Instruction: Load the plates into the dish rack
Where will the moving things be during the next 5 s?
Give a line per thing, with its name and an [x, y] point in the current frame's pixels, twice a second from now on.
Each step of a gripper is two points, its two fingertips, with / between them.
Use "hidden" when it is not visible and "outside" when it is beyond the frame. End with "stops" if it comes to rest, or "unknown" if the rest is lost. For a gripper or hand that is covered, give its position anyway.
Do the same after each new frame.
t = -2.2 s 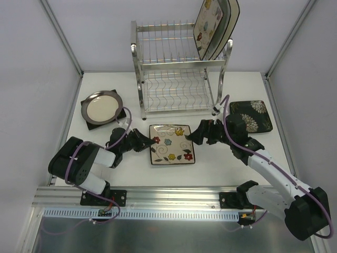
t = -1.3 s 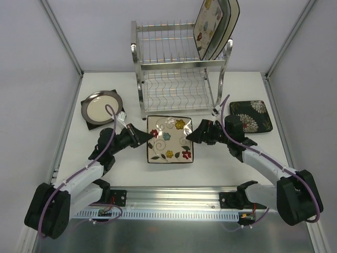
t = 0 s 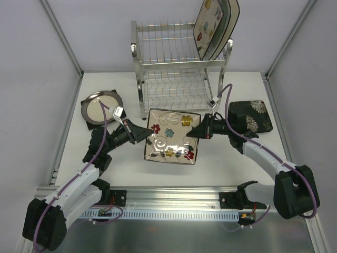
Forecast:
cream square floral plate: [173, 137] [175, 133] [183, 115] [192, 76] [194, 44] [193, 26] [190, 19] [194, 14] [198, 11] [192, 16] [191, 17]
robot's left gripper: [153, 130]/[154, 130] [151, 126]/[154, 127] [141, 120]/[151, 123] [125, 128]/[141, 130] [119, 136]/[137, 136] [118, 136]/[136, 136] stops
robot's right gripper: [187, 134]/[187, 134] [189, 131]/[190, 131] [199, 115]/[200, 115] [211, 79]/[212, 78] [208, 46]/[210, 46] [211, 21]/[213, 21] [202, 9]/[204, 9] outside outside [200, 7]/[201, 6] [201, 5]/[203, 5]

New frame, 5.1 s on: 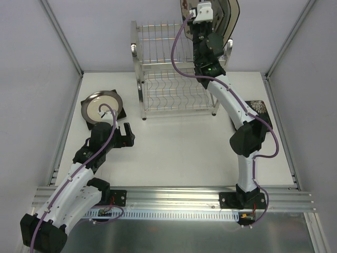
cream square floral plate: [191, 17] [195, 17] [199, 17] [198, 16] [195, 18] [195, 21] [197, 20] [197, 19] [197, 19] [196, 20] [194, 20]
robot's right gripper: [201, 5]/[203, 5] [202, 6]/[204, 6] outside outside [204, 6]/[205, 6] [203, 12]/[205, 12] [204, 15]/[206, 15] [204, 12]/[206, 11] [204, 13]/[205, 12] [201, 14]/[203, 14] [199, 14]/[201, 14]

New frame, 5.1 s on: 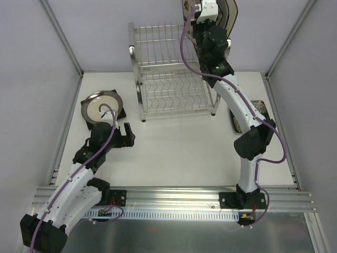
cream square floral plate: [194, 20] [190, 21] [187, 21] [186, 20] [186, 20] [186, 20] [186, 20] [188, 22] [191, 24] stops
robot's right gripper: [198, 14]/[200, 14] [195, 17]/[197, 17] [192, 19]/[194, 18] [191, 18]/[193, 17] [191, 17]/[193, 16] [190, 16]/[192, 16] [190, 19]/[193, 19] [192, 26]/[194, 25] [195, 31]/[197, 30] [196, 28]/[198, 27] [195, 22]/[197, 22]

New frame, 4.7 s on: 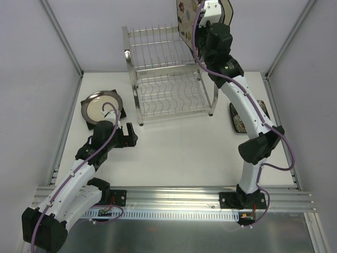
cream square floral plate: [192, 24] [191, 23] [189, 21] [186, 20] [187, 22] [189, 25] [190, 27] [192, 28] stops
robot's right gripper: [196, 26]/[198, 26] [195, 20]/[197, 19] [193, 16]/[195, 16] [190, 18]/[192, 17] [188, 23]/[190, 23] [190, 31]/[193, 31] [192, 37]/[194, 37] [194, 38]/[197, 38] [195, 41]/[200, 41] [185, 44]/[202, 45] [192, 48]/[214, 48]

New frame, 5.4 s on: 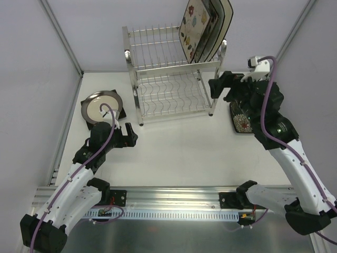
robot's left gripper: [119, 135]/[137, 135] [120, 136]/[137, 136] [120, 136]/[137, 136] [118, 137]/[136, 136] [112, 140]/[128, 134] [93, 135]/[106, 121] [87, 125]/[96, 111] [92, 124]/[97, 111] [94, 123]/[98, 110] [95, 119]/[97, 109] [97, 116]/[97, 114]
robot's right gripper: [211, 79]/[232, 79] [242, 107]/[259, 119] [245, 121]/[254, 134] [242, 122]/[250, 136] [237, 123]/[246, 135] [226, 118]/[238, 129] [215, 116]/[229, 124] stops

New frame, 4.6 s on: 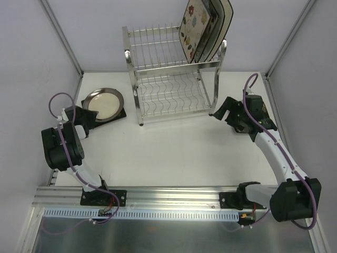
round cream plate with metallic rim: [103, 105] [104, 103] [104, 104] [103, 105] [115, 120] [131, 135] [143, 136] [145, 132] [146, 132] [156, 130] [177, 116]
robot's left gripper: [96, 118]/[97, 112] [96, 115]/[97, 113] [94, 113]/[94, 112] [88, 108]/[89, 107] [94, 125]/[95, 124] [114, 136]/[115, 135] [125, 136]/[126, 135] [126, 132]/[127, 132] [127, 132]/[128, 132] [126, 135]/[132, 129] [127, 137]/[134, 131]
robot's right gripper: [214, 115]/[228, 122] [215, 115]/[229, 122] [216, 116]/[231, 121] [212, 119]/[227, 123] [205, 123]/[221, 126] [190, 129]/[204, 131] [169, 133]/[181, 135] [161, 134]/[168, 135] [161, 134]/[162, 134] [170, 137]/[171, 137] [197, 116]/[198, 116]

